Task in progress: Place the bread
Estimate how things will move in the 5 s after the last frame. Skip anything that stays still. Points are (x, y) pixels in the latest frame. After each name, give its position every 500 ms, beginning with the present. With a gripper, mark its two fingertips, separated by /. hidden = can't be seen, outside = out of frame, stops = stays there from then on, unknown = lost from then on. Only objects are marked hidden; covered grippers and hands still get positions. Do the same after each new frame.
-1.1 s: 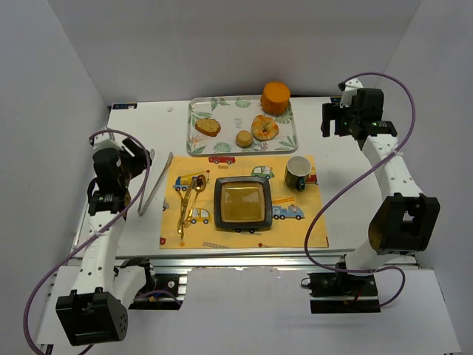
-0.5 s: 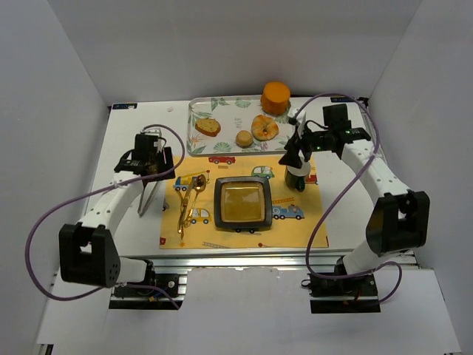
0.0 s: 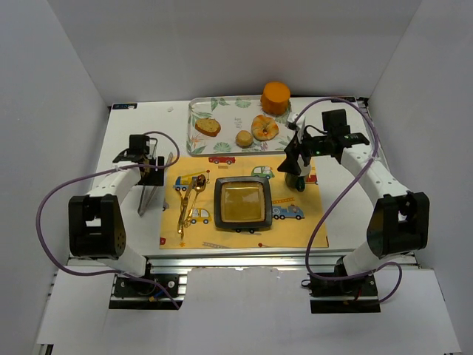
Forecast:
bread slice: (208, 127) (208, 127) (208, 127) (208, 127) (208, 127) (208, 127) (208, 127) (208, 127) (208, 127) (208, 128) (226, 154)
metal tongs: (152, 183) (152, 183) (150, 181) (157, 154) (185, 138) (192, 137) (195, 137) (197, 137) (196, 138) (195, 143) (207, 170)
robot's left gripper: (138, 183)/(158, 184) (140, 189)/(158, 189) (151, 188)/(152, 188) (163, 153)/(167, 150) (187, 141)/(191, 136) (194, 143)/(199, 137) (196, 146)/(200, 140) (198, 145)/(202, 138) (199, 146)/(202, 142) (199, 148)/(201, 146) (214, 183)/(216, 182)
robot's right gripper: (277, 168)/(284, 151) (279, 168)/(287, 151) (281, 166)/(289, 150) (283, 160)/(291, 143) (284, 161)/(292, 144) (287, 161)/(296, 146) (287, 160)/(296, 145) (288, 163)/(297, 148) stops

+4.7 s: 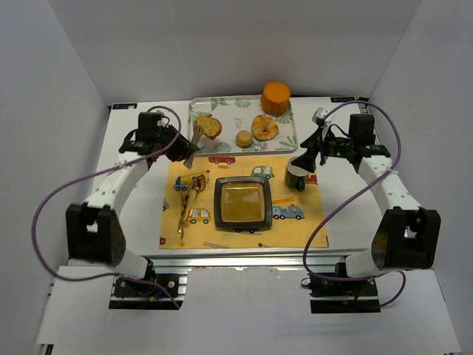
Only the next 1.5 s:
bread slice: (208, 126) (239, 174) (252, 195) (253, 197)
metal tongs: (194, 145) (216, 187) (223, 200) (182, 170)
robot's left gripper: (197, 151)/(198, 149) (223, 206)/(225, 205) (222, 212)/(230, 208) (209, 176)/(210, 175)

